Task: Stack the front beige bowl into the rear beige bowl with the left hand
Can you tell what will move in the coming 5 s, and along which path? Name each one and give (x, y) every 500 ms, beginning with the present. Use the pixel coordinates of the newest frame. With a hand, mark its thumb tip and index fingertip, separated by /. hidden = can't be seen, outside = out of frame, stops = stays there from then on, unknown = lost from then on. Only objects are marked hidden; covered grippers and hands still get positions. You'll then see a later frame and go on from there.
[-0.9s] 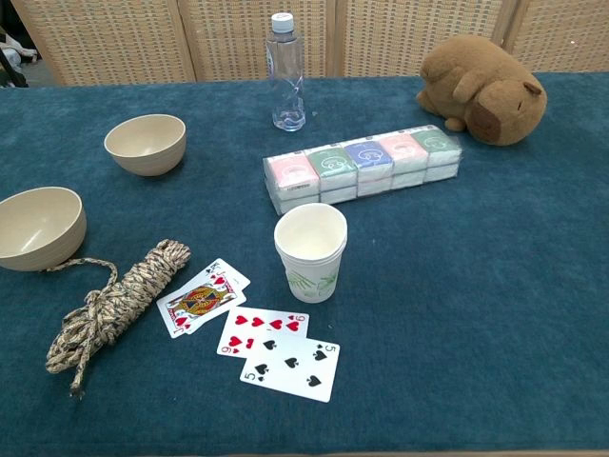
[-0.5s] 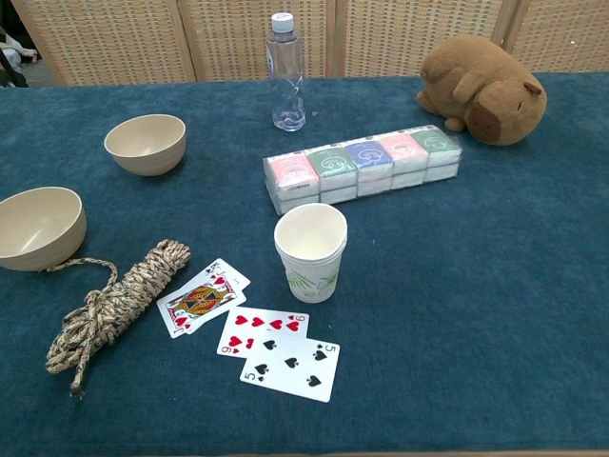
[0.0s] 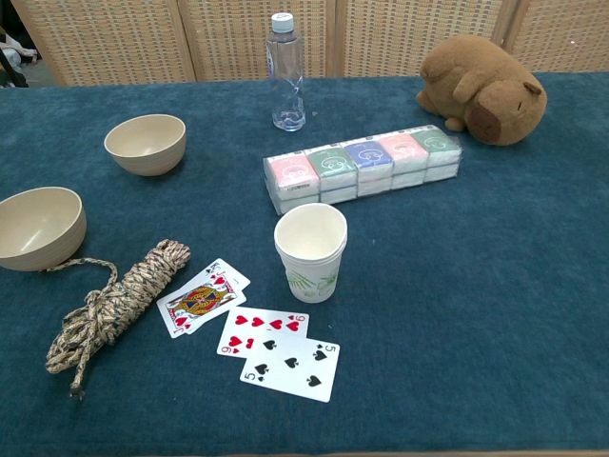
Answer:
beige bowl: (38, 228) (38, 228) (44, 222) (33, 165) (65, 108) (109, 98) (121, 117) (128, 126) (141, 137) stops
left robot hand: outside (0, 268)/(3, 245) (0, 261)/(4, 240) outside (51, 99)/(54, 85) (79, 113)/(82, 100) (92, 134)/(96, 121) (100, 142)/(104, 130) (105, 143)/(120, 83) (67, 177)/(98, 106) (71, 189)/(101, 119)

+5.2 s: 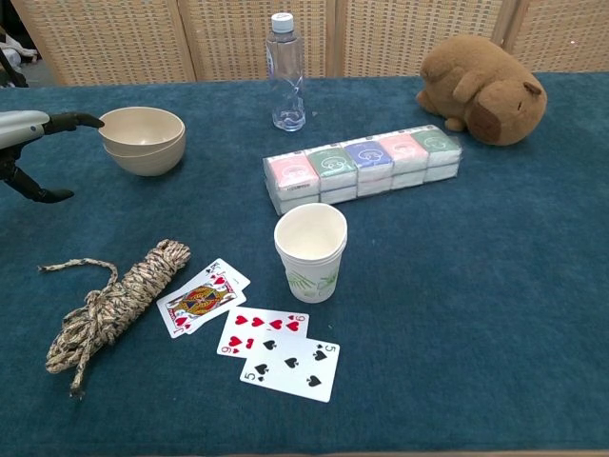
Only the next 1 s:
left robot hand: (72, 193)/(103, 125) (76, 205)/(105, 134) (66, 180)/(91, 103)

